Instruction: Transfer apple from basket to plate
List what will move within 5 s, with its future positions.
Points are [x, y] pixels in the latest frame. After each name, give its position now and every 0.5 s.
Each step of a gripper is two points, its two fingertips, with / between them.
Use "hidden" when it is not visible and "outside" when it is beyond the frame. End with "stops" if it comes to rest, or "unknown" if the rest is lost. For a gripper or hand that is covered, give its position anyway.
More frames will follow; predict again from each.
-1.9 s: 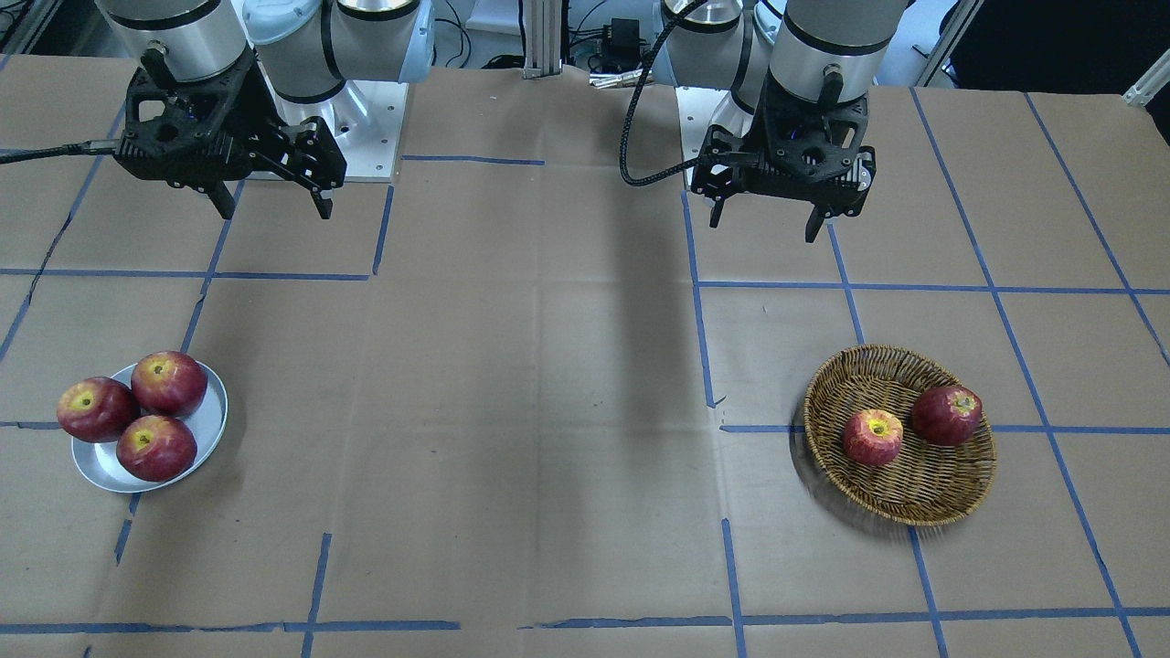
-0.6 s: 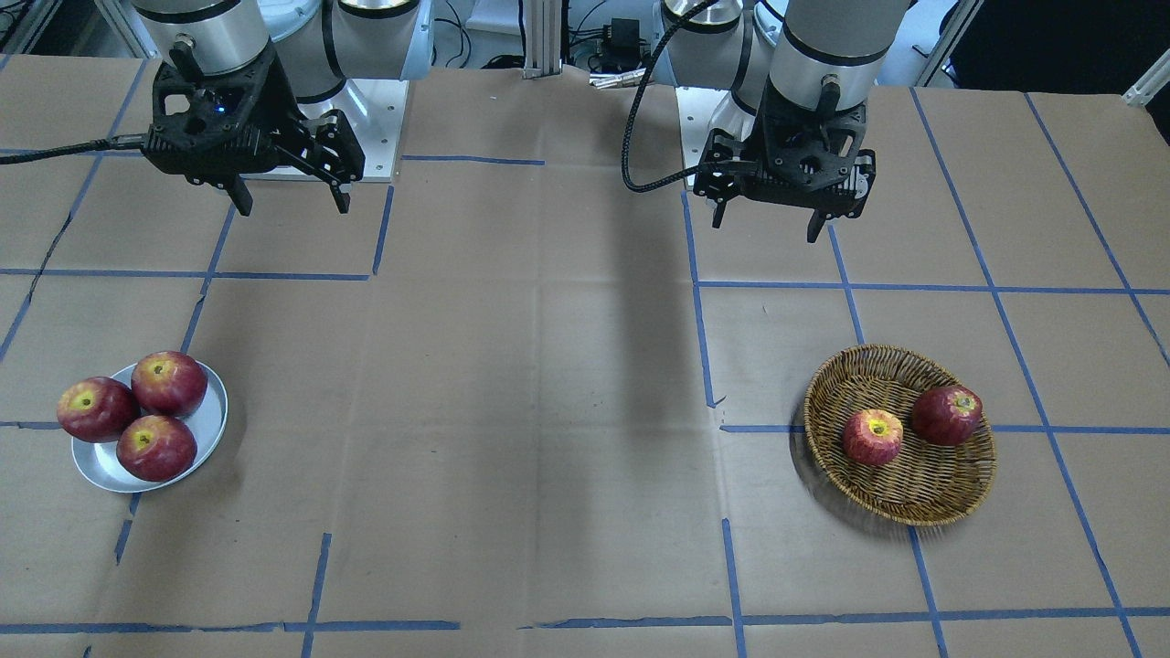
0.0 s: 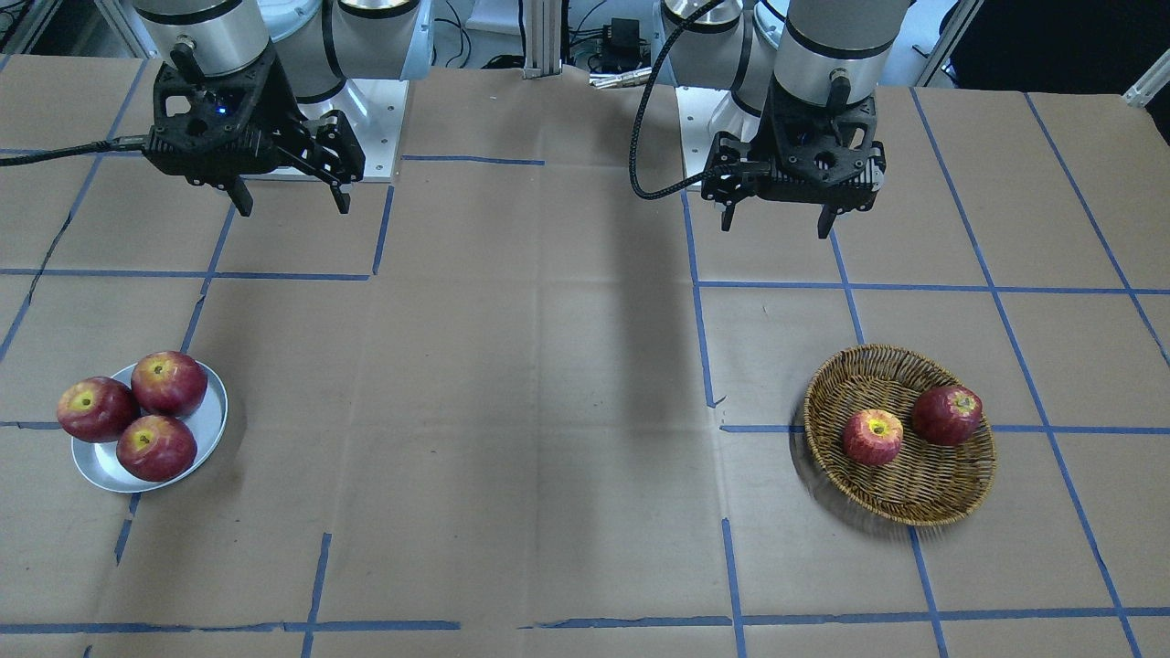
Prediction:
red-yellow apple: [874, 437] [874, 437] [874, 437] [874, 437] [874, 437] [874, 437] [874, 437] [874, 437] [874, 437] [847, 435] [789, 430]
robot's left gripper: [814, 236]/[727, 229] [813, 234]/[729, 232] [849, 290]/[769, 280] [896, 356]/[822, 342] [911, 412]/[840, 396] [921, 445]/[849, 427] [912, 452]/[843, 433] [906, 456]/[839, 438] [904, 456]/[839, 439] [893, 457]/[845, 444] [864, 453]/[819, 443]

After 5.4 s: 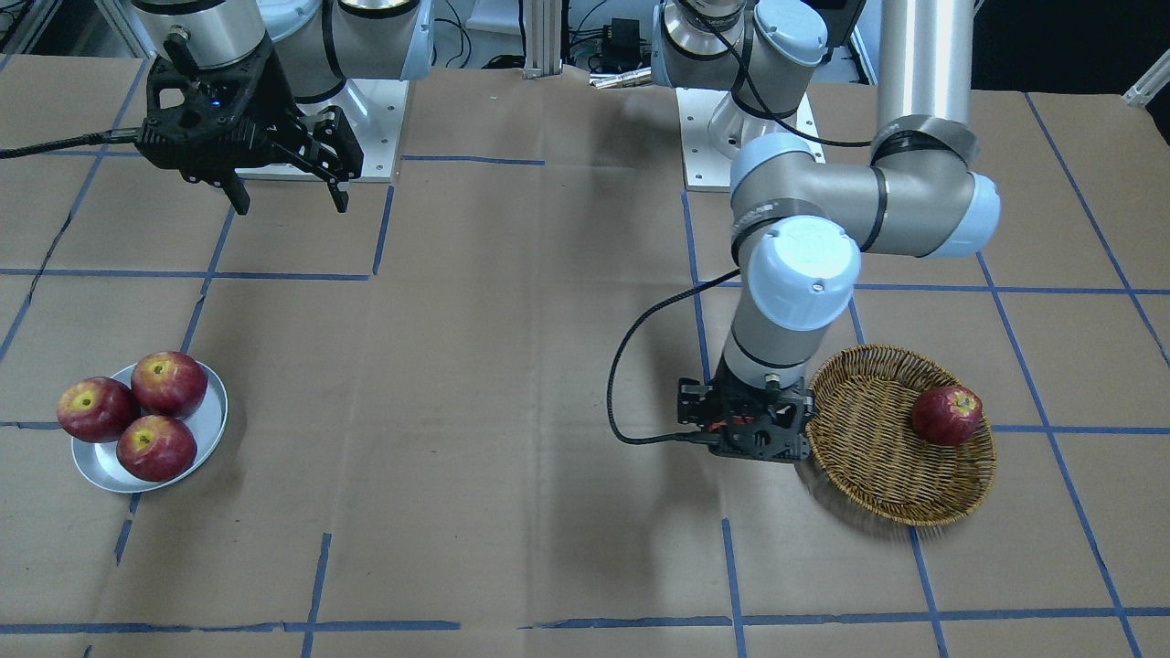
red-yellow apple: [737, 426] [639, 429] [542, 431] stops
robot's left gripper: [750, 439]/[702, 434] [622, 439]/[578, 436] [562, 443]/[520, 439] [559, 441]/[519, 437] [562, 442]/[518, 438] [571, 438]/[505, 432] [609, 396]/[533, 390] [756, 283]/[666, 271] [835, 223]/[741, 211] [839, 236]/[746, 225] [837, 244]/[746, 233]
robot's right gripper: [341, 207]/[251, 209] [340, 209]/[249, 211] [340, 210]/[250, 212] [340, 210]/[250, 212] [340, 211]/[249, 213] [340, 211]/[250, 213] [340, 212]/[250, 214] [333, 216]/[243, 217] [351, 245]/[259, 245] [481, 314]/[392, 314] [550, 374]/[470, 374]

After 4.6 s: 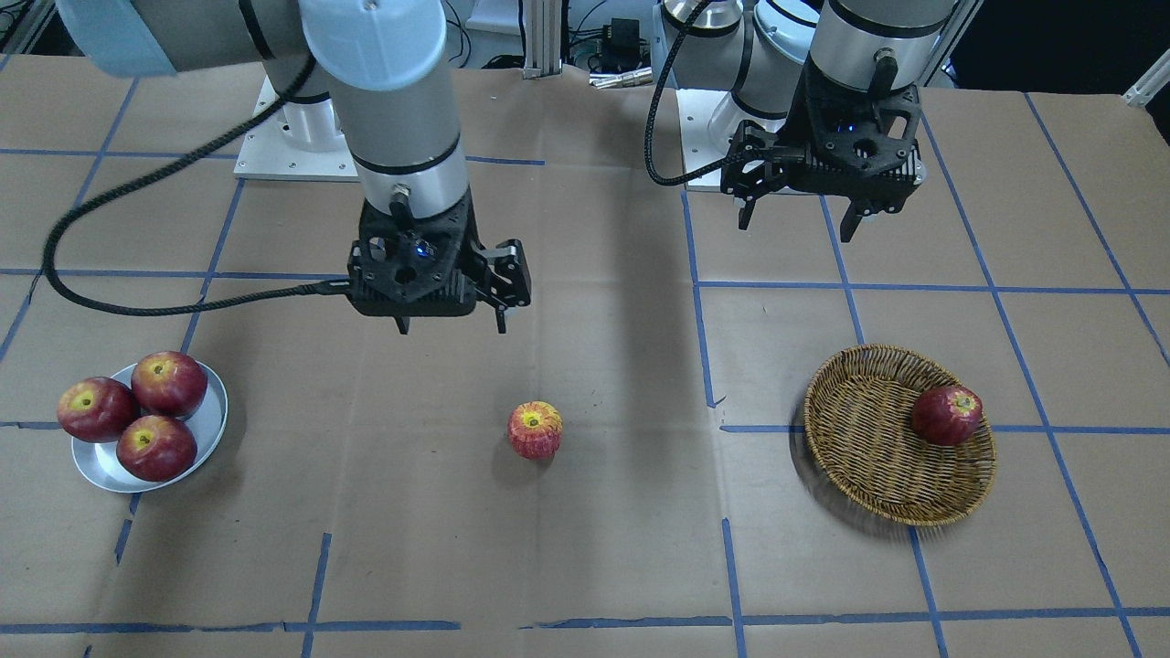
red-yellow apple: [534, 430] [534, 430] [534, 430] [534, 430] [534, 430] [534, 430] [356, 403] [177, 377] [108, 374] [102, 384] [97, 394]
robot's left gripper: [838, 238]/[746, 227] [838, 245]/[746, 234] [835, 250]/[744, 238] [815, 257]/[724, 243] [823, 254]/[734, 243] [842, 252]/[750, 244] [837, 254]/[747, 245] stops
robot's right gripper: [496, 324]/[408, 324] [551, 379]/[472, 379] [556, 415]/[484, 416] [557, 433]/[490, 434] [559, 442]/[497, 443] [550, 438]/[509, 439] [453, 388]/[406, 390] [227, 373]/[174, 381] [104, 369]/[53, 381] [118, 385]/[70, 397] [126, 397]/[80, 408]

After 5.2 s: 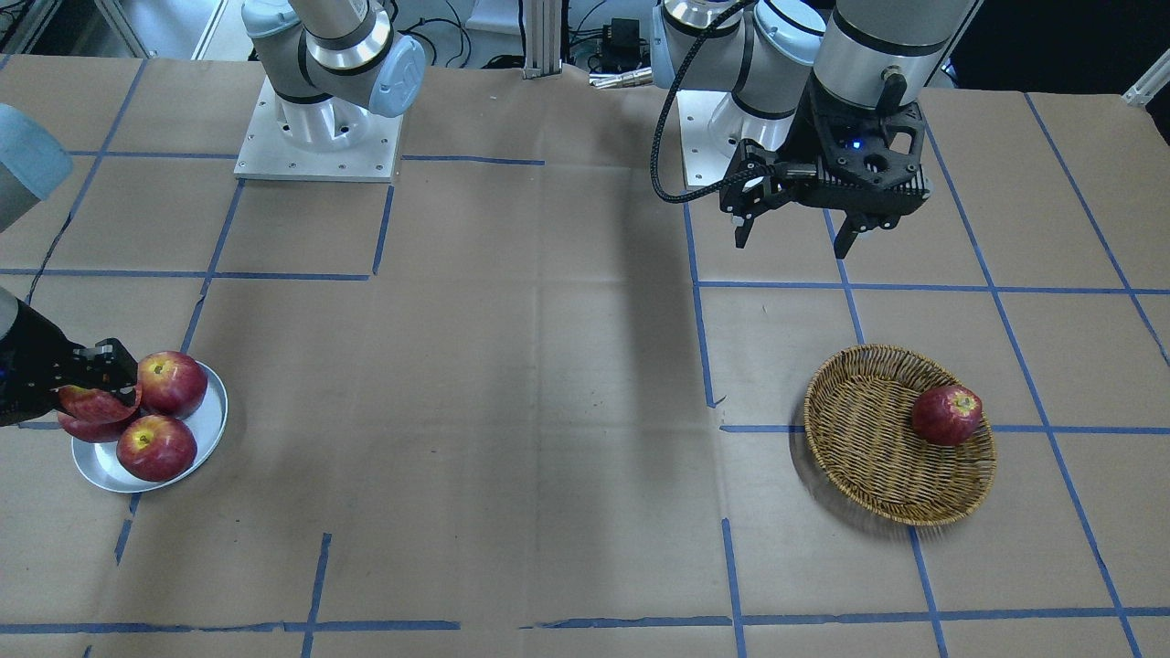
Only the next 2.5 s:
robot's right gripper: [128, 400]/[82, 411] [134, 397]/[69, 414] [140, 378]/[53, 401] [197, 292]/[105, 308] [308, 209]/[216, 212] [333, 186]/[241, 184]

